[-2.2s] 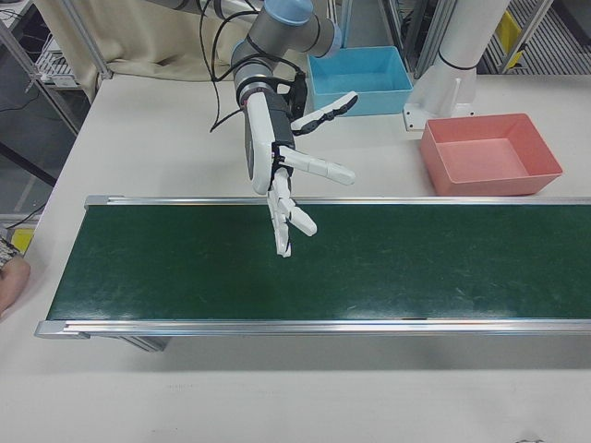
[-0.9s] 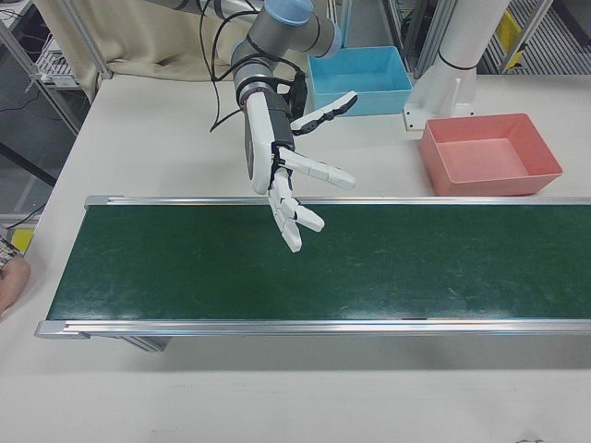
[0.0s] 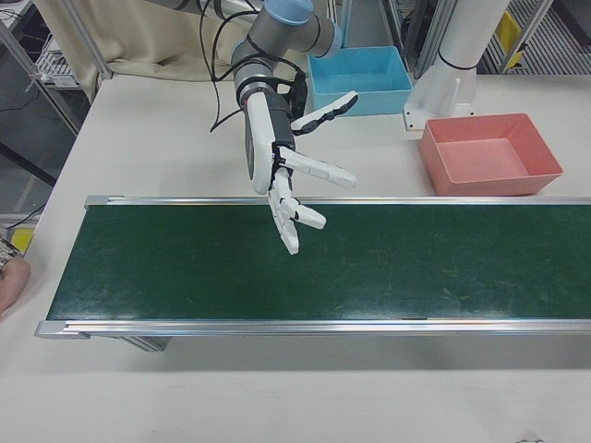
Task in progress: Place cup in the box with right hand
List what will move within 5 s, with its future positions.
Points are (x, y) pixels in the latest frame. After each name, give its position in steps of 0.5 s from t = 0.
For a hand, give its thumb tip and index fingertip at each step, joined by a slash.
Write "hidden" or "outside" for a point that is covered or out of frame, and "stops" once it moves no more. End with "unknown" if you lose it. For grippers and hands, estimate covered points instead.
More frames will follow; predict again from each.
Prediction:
robot hand: (356, 95)/(354, 184) (356, 95)/(355, 182) (356, 94)/(356, 180) (357, 94)/(357, 178) (357, 95)/(357, 176) (358, 95)/(358, 173) (358, 96)/(359, 169) (359, 95)/(360, 172) (360, 94)/(361, 179) (360, 93)/(360, 182) (359, 93)/(359, 183)

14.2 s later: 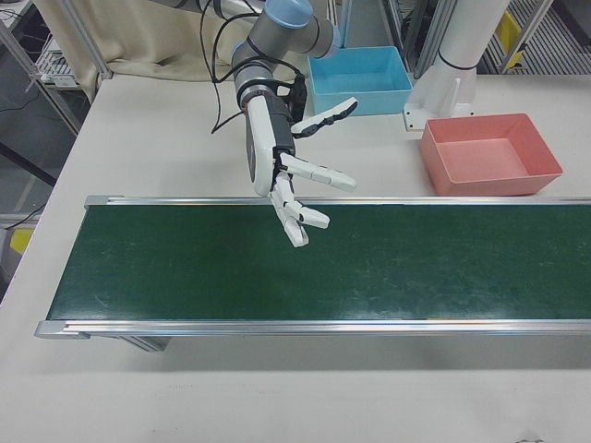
robot hand: (356, 102)/(355, 186) (354, 105)/(352, 188) (352, 108)/(350, 191) (351, 110)/(348, 192) (351, 108)/(347, 192) (351, 107)/(347, 193) (356, 105)/(354, 191) (364, 103)/(366, 188) (371, 105)/(376, 189) (378, 108)/(385, 190) (383, 110)/(393, 191)

